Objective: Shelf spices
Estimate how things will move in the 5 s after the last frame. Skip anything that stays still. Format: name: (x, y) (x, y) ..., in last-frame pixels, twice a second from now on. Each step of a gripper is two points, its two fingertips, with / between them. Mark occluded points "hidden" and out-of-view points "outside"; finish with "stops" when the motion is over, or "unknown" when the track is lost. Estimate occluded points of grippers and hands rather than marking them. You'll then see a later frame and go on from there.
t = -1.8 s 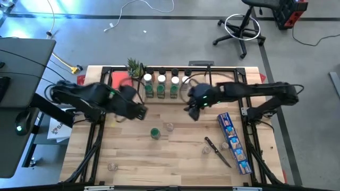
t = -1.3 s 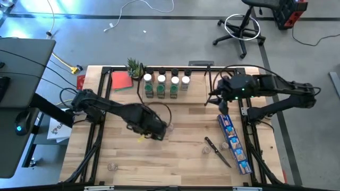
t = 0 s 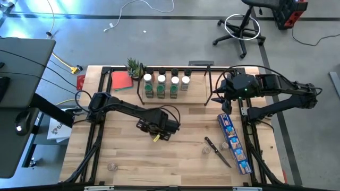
green-capped spice jar: hidden hidden (180, 111) (191, 96) (187, 94) stops
robot's left gripper: (148, 132)/(157, 136) (150, 132)/(156, 136) (171, 105)/(176, 109) (184, 89)/(185, 96) (182, 91)/(183, 98) (182, 88)/(182, 96) (185, 86)/(185, 94) (185, 87)/(186, 95) (182, 82)/(185, 91) (172, 107)/(177, 117) (143, 122)/(145, 132)
robot's right gripper: (211, 99)/(213, 93) (212, 99)/(213, 93) (221, 99)/(222, 93) (222, 97)/(224, 91) (222, 97)/(224, 92) (221, 97)/(224, 92) (221, 97)/(224, 92) (221, 97)/(224, 92) (221, 100)/(223, 95) (210, 125)/(208, 118) (208, 154)/(205, 148)

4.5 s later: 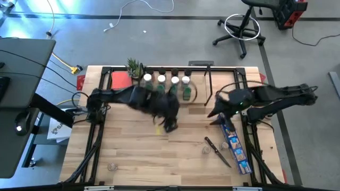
robot's left gripper: (172, 107)/(177, 117) (143, 122)/(145, 132) (133, 121)/(136, 130) (136, 119)/(139, 128) (136, 118)/(139, 127) (135, 117)/(139, 125) (139, 114)/(142, 123) (139, 115)/(142, 123) (137, 121)/(140, 129) (139, 122)/(143, 129) (141, 120)/(145, 126)
robot's right gripper: (210, 125)/(208, 118) (208, 154)/(205, 148) (209, 155)/(210, 144) (210, 156)/(211, 145) (210, 154)/(210, 143) (209, 156)/(209, 145) (203, 155)/(203, 143) (206, 155)/(206, 143) (206, 155)/(206, 143) (207, 152)/(206, 144) (205, 153)/(205, 147)

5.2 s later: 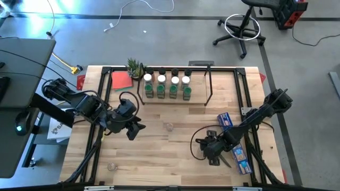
robot's left gripper: (141, 120)/(145, 126) (141, 122)/(145, 128) (141, 122)/(145, 128) (141, 121)/(145, 128) (141, 121)/(145, 127) (142, 117)/(147, 123) (143, 116)/(148, 121) (143, 116)/(148, 121) (143, 116)/(148, 121) (144, 116)/(148, 122) (145, 114)/(149, 120)
robot's right gripper: (205, 156)/(205, 147) (199, 154)/(200, 144) (198, 153)/(199, 146) (191, 132)/(192, 126) (194, 86)/(195, 80) (195, 82)/(194, 77) (195, 83)/(194, 78) (195, 85)/(195, 79) (197, 83)/(197, 77) (195, 82)/(195, 75) (192, 84)/(193, 76)

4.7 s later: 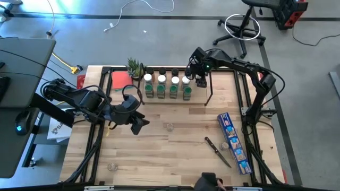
robot's left gripper: (145, 116)/(149, 122) (145, 113)/(149, 120) (138, 113)/(139, 122) (135, 114)/(135, 124) (135, 114)/(136, 122) (136, 109)/(138, 116) (136, 110)/(138, 117) (137, 108)/(138, 116) stops
robot's right gripper: (196, 83)/(196, 76) (189, 83)/(190, 74) (192, 124)/(194, 113) (223, 159)/(220, 148) (226, 152)/(222, 142) (226, 151)/(223, 143) (218, 149)/(218, 143) (199, 107)/(201, 101) (198, 90)/(199, 85) stops

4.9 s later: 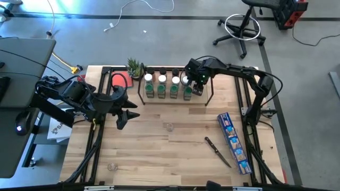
robot's left gripper: (137, 107)/(140, 115) (137, 107)/(140, 115) (137, 107)/(140, 115) (135, 108)/(137, 116) (129, 109)/(131, 118) (125, 117)/(126, 125) (125, 116)/(126, 124) (126, 113)/(128, 121) (130, 111)/(132, 119) (131, 108)/(133, 116) (131, 107)/(134, 115)
robot's right gripper: (197, 89)/(198, 83) (197, 89)/(199, 83) (198, 88)/(200, 80) (191, 84)/(195, 76) (170, 124)/(172, 115) (168, 130)/(168, 121) (169, 130)/(169, 124) (185, 123)/(185, 117) (197, 99)/(197, 94) (197, 99)/(198, 94) (197, 97)/(199, 90)

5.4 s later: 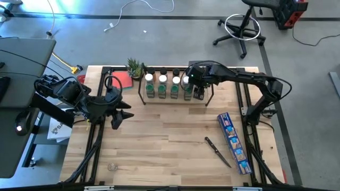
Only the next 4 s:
robot's left gripper: (131, 107)/(134, 115) (126, 123)/(126, 131) (103, 150)/(100, 159) (104, 159)/(100, 167) (109, 163)/(105, 172) (120, 159)/(117, 167) (138, 144)/(137, 149) (137, 139)/(137, 144) (131, 127)/(131, 132)
robot's right gripper: (196, 90)/(198, 83) (189, 93)/(193, 86) (183, 103)/(189, 96) (182, 106)/(188, 101) (181, 106)/(187, 101) (179, 107)/(185, 102) (179, 114)/(185, 109) (160, 134)/(163, 126) (148, 154)/(145, 146)

